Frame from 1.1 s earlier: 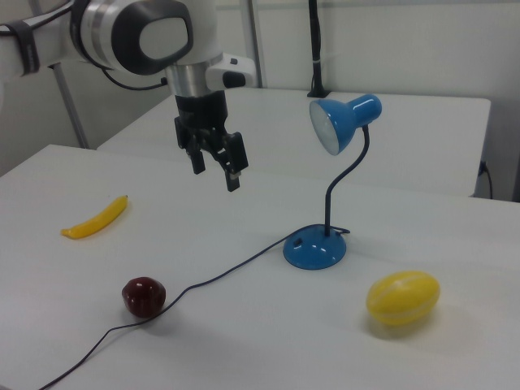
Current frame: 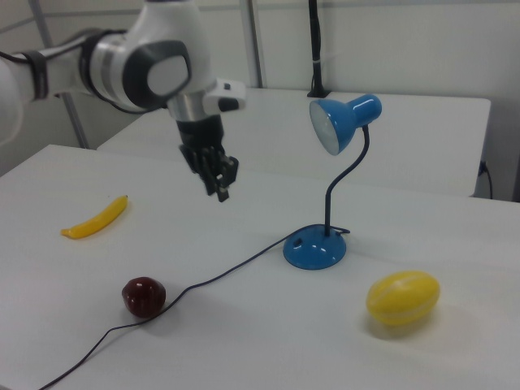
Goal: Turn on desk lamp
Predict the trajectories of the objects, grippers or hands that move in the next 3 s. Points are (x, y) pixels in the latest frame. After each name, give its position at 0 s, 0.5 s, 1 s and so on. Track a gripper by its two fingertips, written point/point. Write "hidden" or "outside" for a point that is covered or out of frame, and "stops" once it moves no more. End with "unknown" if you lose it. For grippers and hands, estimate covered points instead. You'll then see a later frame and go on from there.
gripper: (226, 201)/(215, 195) (283, 217)/(283, 217) (299, 223)/(299, 223) (299, 235)/(299, 234) (304, 241)/(303, 241) (307, 241)/(307, 241) (300, 222)/(300, 222)

